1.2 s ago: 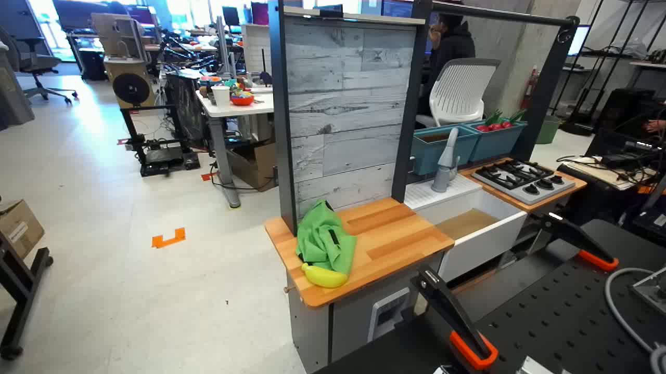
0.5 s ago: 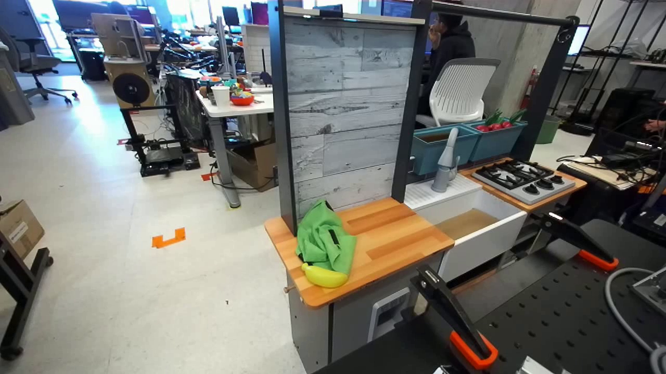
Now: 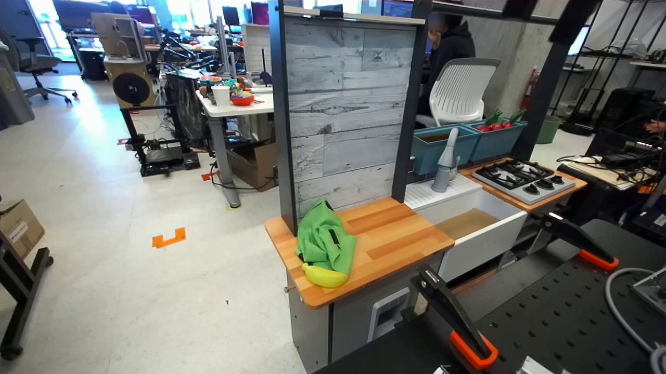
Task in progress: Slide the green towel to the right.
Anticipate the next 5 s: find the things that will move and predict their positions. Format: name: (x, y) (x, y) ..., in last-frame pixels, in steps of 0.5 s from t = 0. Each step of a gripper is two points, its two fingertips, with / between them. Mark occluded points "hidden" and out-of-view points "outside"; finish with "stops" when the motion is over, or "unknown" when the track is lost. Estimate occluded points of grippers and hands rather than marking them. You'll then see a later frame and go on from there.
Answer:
green towel: (325, 238) (325, 238) (325, 238) (325, 238) (325, 238) (325, 238) (325, 238) (325, 239) (328, 241) (345, 234) (363, 228)
gripper: (558, 42)/(516, 21) (445, 113)/(390, 103) (397, 147)/(346, 139) (393, 146)/(342, 139) (373, 181)/(326, 175) (361, 208)/(318, 202) (357, 221)/(319, 214) (349, 236)/(312, 231) (349, 247)/(313, 244) (359, 238)/(325, 235) (382, 233)/(350, 228)

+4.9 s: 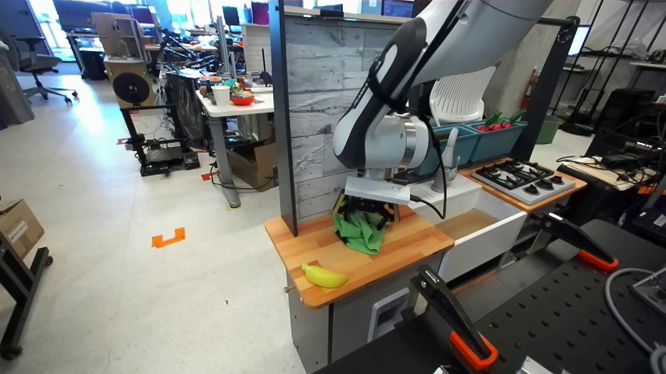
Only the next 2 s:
green towel: (359, 229) (379, 224) (392, 221) stops
gripper: (379, 232)/(347, 228) (400, 231)/(369, 225) (410, 229)/(380, 222) (409, 228)/(379, 221) (409, 217)/(377, 209)

